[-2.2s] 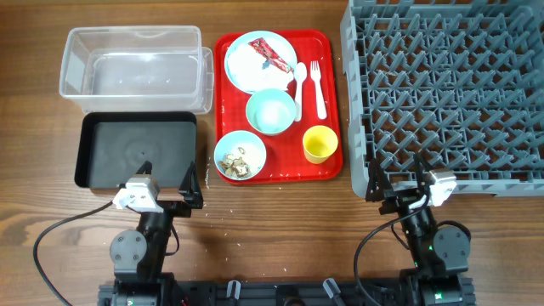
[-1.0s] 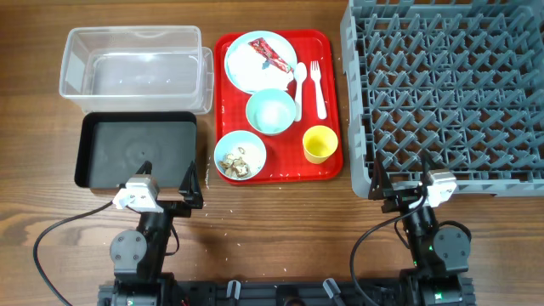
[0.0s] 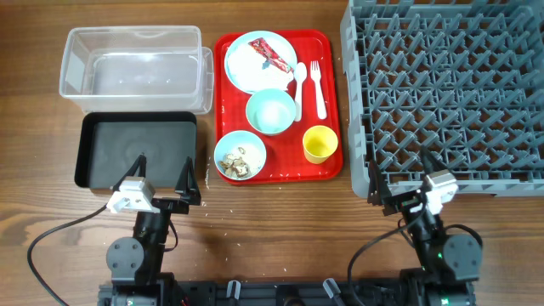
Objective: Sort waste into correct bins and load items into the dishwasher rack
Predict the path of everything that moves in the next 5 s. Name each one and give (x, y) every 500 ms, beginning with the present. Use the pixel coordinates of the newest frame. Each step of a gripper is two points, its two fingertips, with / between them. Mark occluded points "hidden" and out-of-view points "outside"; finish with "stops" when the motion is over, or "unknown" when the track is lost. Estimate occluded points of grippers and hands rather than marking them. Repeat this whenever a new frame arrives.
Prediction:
red wrapper: (270, 54) (270, 54) (270, 54) (270, 54) (270, 54) (270, 54) (270, 49) (261, 25) (210, 11) hidden hidden
crumpled white napkin: (258, 69) (258, 69) (258, 69) (258, 69) (258, 69) (258, 69) (260, 71) (255, 56) (213, 43) (169, 68) (159, 78)
robot's left gripper: (144, 156)/(188, 157) (121, 138)/(174, 142) (122, 71)/(176, 74) (201, 43)/(243, 54) (249, 51)/(285, 65) (246, 52)/(281, 62) (261, 63)/(263, 63) (258, 54)/(258, 54) (207, 22)/(207, 22) (147, 72)/(150, 70) (133, 61)/(158, 42)
robot's right gripper: (373, 159)/(420, 146) (389, 145)/(448, 128) (382, 107)/(440, 82) (357, 110)/(402, 84) (347, 123)/(376, 110) (361, 126)/(399, 124) stops

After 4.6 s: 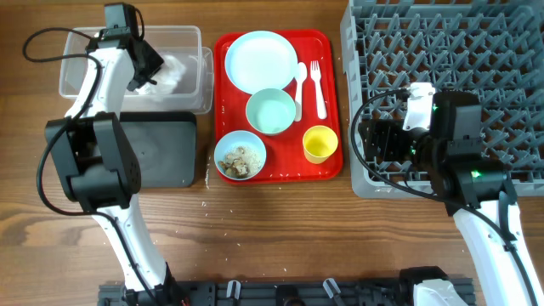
light blue bowl: (240, 156) (240, 156) (240, 156) (240, 156) (240, 156) (234, 148) (210, 139) (166, 134) (149, 117) (144, 112) (153, 112)
rice and food scraps: (239, 162) (239, 162) (239, 162) (239, 162) (239, 162) (233, 154) (208, 145) (160, 141) (151, 149) (150, 153) (150, 154)
robot's left gripper: (143, 77)/(155, 67) (138, 46)/(166, 29) (217, 97)/(244, 94) (259, 149)/(279, 151) (262, 157)/(270, 158) (262, 161)/(262, 161) (230, 128)/(230, 128) (172, 118)/(172, 118) (141, 105)/(141, 105) (129, 99)/(129, 99) (128, 97)/(128, 97)

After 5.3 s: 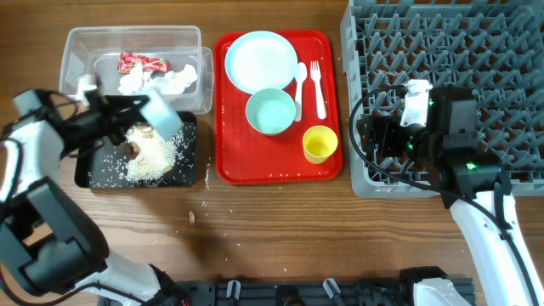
light blue bowl: (161, 113) (212, 142) (237, 154) (244, 153) (250, 153) stops
yellow cup: (320, 144) (320, 144) (320, 144) (320, 144) (320, 144) (313, 131) (299, 105) (295, 96) (297, 97) (326, 103) (374, 116)
robot's left gripper: (149, 99)/(149, 99) (239, 133)/(239, 133) (265, 152)/(275, 154) (278, 122)/(299, 126) (297, 134)/(315, 141) (308, 142)/(308, 142) (283, 98)/(283, 98) (289, 101)/(289, 101) (288, 101)/(288, 101) (288, 102)/(289, 99) (271, 102)/(280, 99)
robot's right gripper: (359, 124)/(397, 123) (359, 124)/(397, 123) (359, 124)/(397, 123) (359, 124)/(397, 123) (359, 124)/(397, 123) (358, 124)/(397, 124) (321, 107)/(344, 100) (307, 107)/(312, 90) (294, 112)/(297, 101) (328, 92)/(332, 87) (371, 120)/(389, 129)

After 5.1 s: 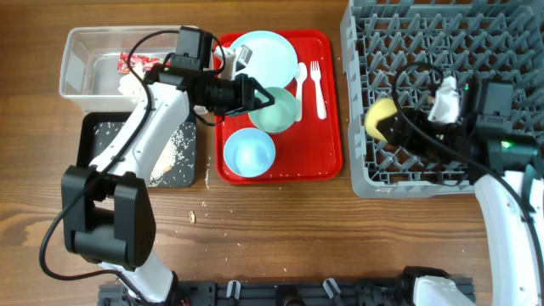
yellow cup: (384, 119) (387, 154) (383, 162) stops
mint green bowl: (273, 110) (273, 110) (273, 110) (273, 110) (273, 110) (271, 110) (269, 112) (274, 109) (335, 57) hidden (406, 14)
robot's left gripper: (263, 104)/(273, 101) (246, 104)/(259, 101) (244, 104)/(259, 101) (242, 103)/(256, 100) (178, 97)/(190, 90) (153, 102)/(176, 87) (153, 87)/(177, 78) (152, 83)/(191, 73) stops
robot's right gripper: (382, 127)/(403, 136) (380, 156)/(406, 164) (376, 130)/(410, 141) (319, 94)/(346, 99) (295, 105)/(310, 109) (297, 112)/(298, 113) (287, 116)/(295, 118) (291, 117)/(291, 117) (367, 58)/(367, 58) (417, 4)/(417, 4) (423, 12)/(423, 12)

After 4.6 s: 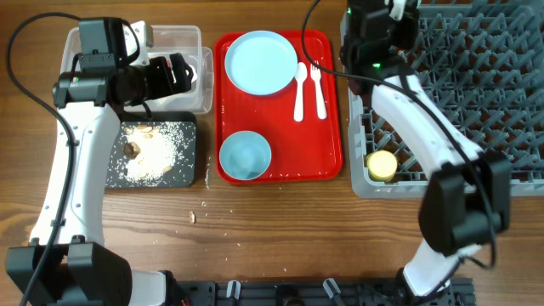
light blue bowl: (245, 156) (245, 156) (245, 156) (245, 156) (245, 156) (245, 156) (245, 156) (260, 146) (336, 111) (420, 74) (410, 88)
mint green bowl: hidden (406, 14) (398, 18) (380, 35) (372, 44) stops
robot's right gripper: (415, 1)/(415, 1) (421, 13)/(421, 13) (411, 23)/(411, 23) (371, 29)/(389, 22) (333, 61)/(359, 42) (258, 136)/(288, 131) (266, 155)/(278, 155) (275, 157)/(276, 157) (408, 91)/(409, 91) (445, 90)/(445, 91) (423, 89)/(423, 89)

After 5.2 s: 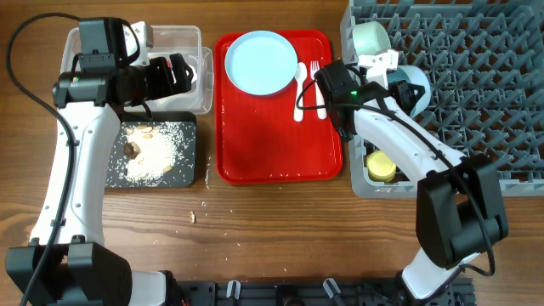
light blue bowl: (411, 90) (397, 101) (381, 121) (381, 121) (381, 121) hidden hidden hidden (381, 121) stops
light blue plate: (261, 63) (261, 63) (261, 63) (261, 63) (261, 63) (261, 63) (261, 63) (249, 79) (306, 47) (398, 47) (437, 49)
robot's right gripper: (422, 90)/(422, 90) (388, 103)/(399, 95) (360, 100)/(392, 85) (275, 74)/(315, 64) (257, 55)/(300, 50) (264, 65)/(289, 72) (273, 80)/(289, 87) (282, 92)/(282, 92) (309, 55)/(309, 55) (449, 45)/(449, 45) (485, 44)/(485, 44)

